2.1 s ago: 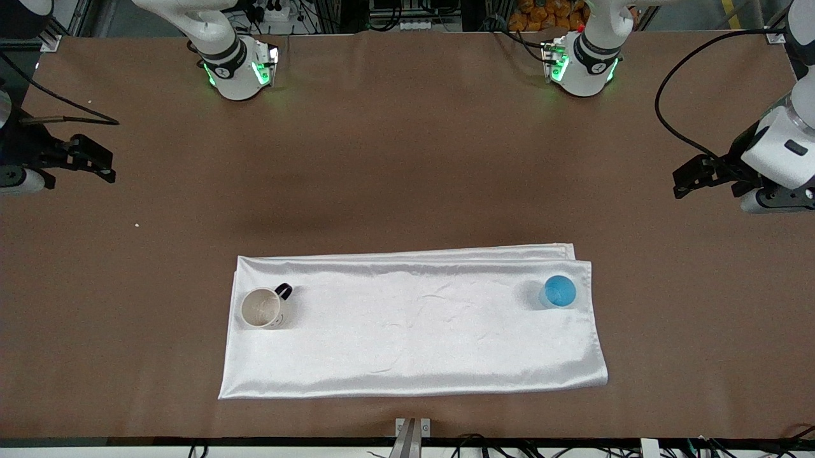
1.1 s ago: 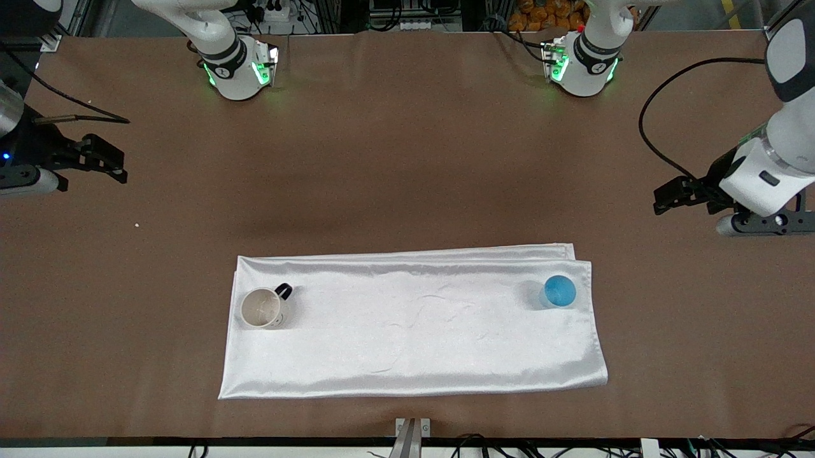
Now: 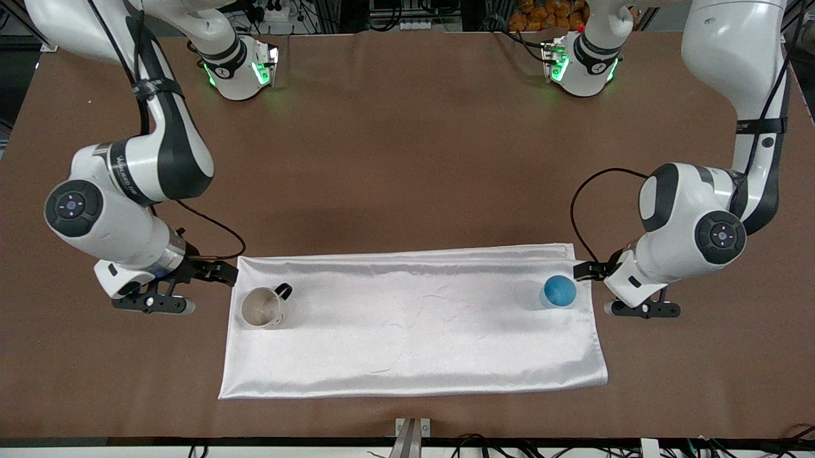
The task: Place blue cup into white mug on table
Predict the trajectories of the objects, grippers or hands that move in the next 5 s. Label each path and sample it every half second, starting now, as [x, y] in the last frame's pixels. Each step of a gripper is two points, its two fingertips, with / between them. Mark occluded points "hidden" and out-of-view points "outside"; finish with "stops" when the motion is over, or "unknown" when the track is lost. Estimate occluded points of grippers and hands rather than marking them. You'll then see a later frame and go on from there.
white mug with black handle: [264, 308] [264, 308] [264, 308] [264, 308] [266, 310] [265, 313] [270, 316] [280, 315] [289, 314] [316, 280] [342, 249]
blue cup: [558, 291] [558, 291] [558, 291] [558, 291] [557, 290] [556, 290] [559, 293] [564, 293] [568, 293] [574, 284] [564, 278]
robot's left gripper: [579, 278]/[617, 279] [571, 283]/[608, 284] [566, 286]/[601, 286] [559, 290]/[586, 289] [562, 290]/[574, 289] [568, 290]/[569, 290] [573, 295]/[574, 295] [576, 296]/[577, 296] [582, 293]/[583, 293] [590, 285]/[591, 285] [577, 271]/[579, 271]
robot's right gripper: [190, 279]/[231, 282] [240, 283]/[272, 297] [258, 283]/[287, 298] [266, 278]/[295, 292] [259, 281]/[290, 292] [258, 292]/[289, 302] [269, 297]/[285, 302] [278, 300]/[280, 301] [293, 293]/[295, 292] [320, 259]/[323, 258] [354, 216]/[357, 216]

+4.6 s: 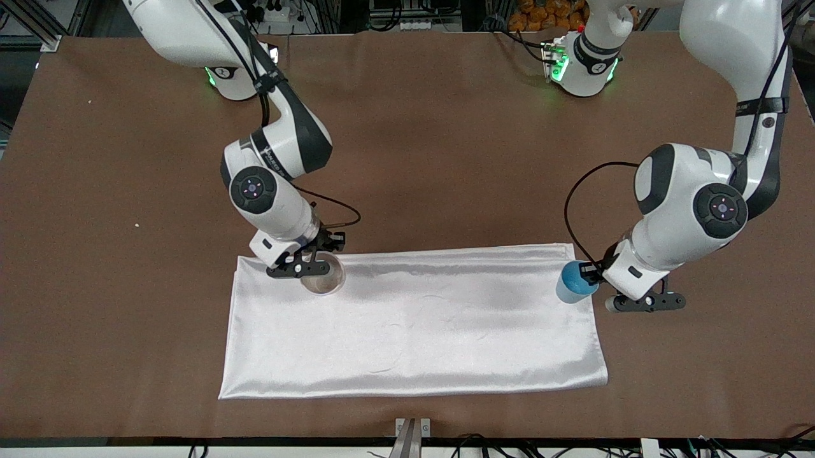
white mug with black handle: [321, 274] [347, 243] [373, 213] [391, 195] [397, 195] [394, 200] stops
blue cup: [576, 282] [561, 277] [546, 272] [532, 269] [518, 270] [519, 273] [515, 267] [502, 252] [472, 235] [428, 210] [401, 198]
robot's left gripper: [590, 281]/[592, 281] [573, 270]/[574, 270] [556, 265]/[558, 265] [547, 270]/[549, 270] [533, 269]/[535, 269] [534, 273]/[535, 273] [537, 272]/[539, 272] [518, 250]/[520, 250] [489, 231]/[491, 231] [441, 201]/[443, 200] [409, 192]/[411, 191]
robot's right gripper: [326, 250]/[329, 250] [363, 207]/[366, 207] [382, 185]/[384, 185] [396, 170]/[398, 170] [399, 179]/[401, 179] [393, 185]/[402, 185] [384, 182]/[414, 182] [378, 171]/[411, 172] [326, 199]/[362, 200] [222, 246]/[258, 243] [180, 246]/[217, 246]

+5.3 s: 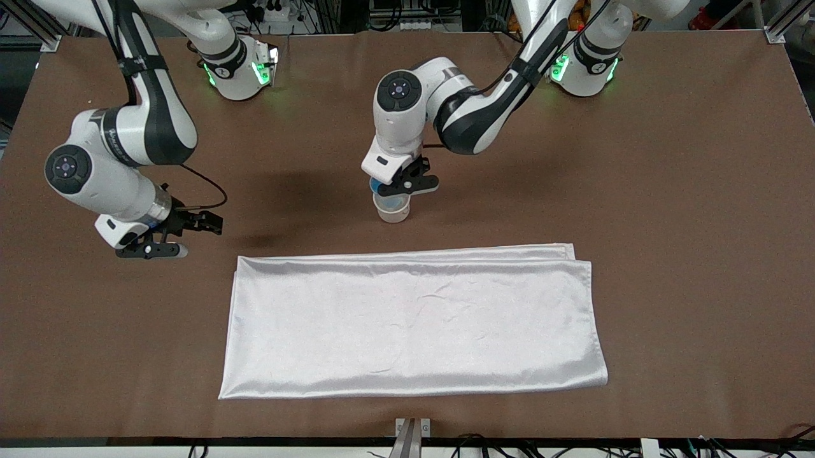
robot's left gripper: [399, 183]/[400, 183] [392, 189]/[401, 187] [378, 197]/[413, 191] [462, 212]/[508, 209] [549, 224]/[597, 217] [594, 231]/[641, 220] [638, 217]/[690, 212] [661, 202]/[713, 199] [677, 200]/[729, 196] [682, 190]/[735, 188] [689, 180]/[743, 179]
robot's right gripper: [182, 232]/[218, 231] [167, 212]/[205, 211] [128, 199]/[172, 198] [73, 182]/[126, 177] [52, 184]/[107, 177] [51, 186]/[107, 179] [53, 189]/[108, 183] [45, 191]/[100, 185] [54, 192]/[107, 186] stops

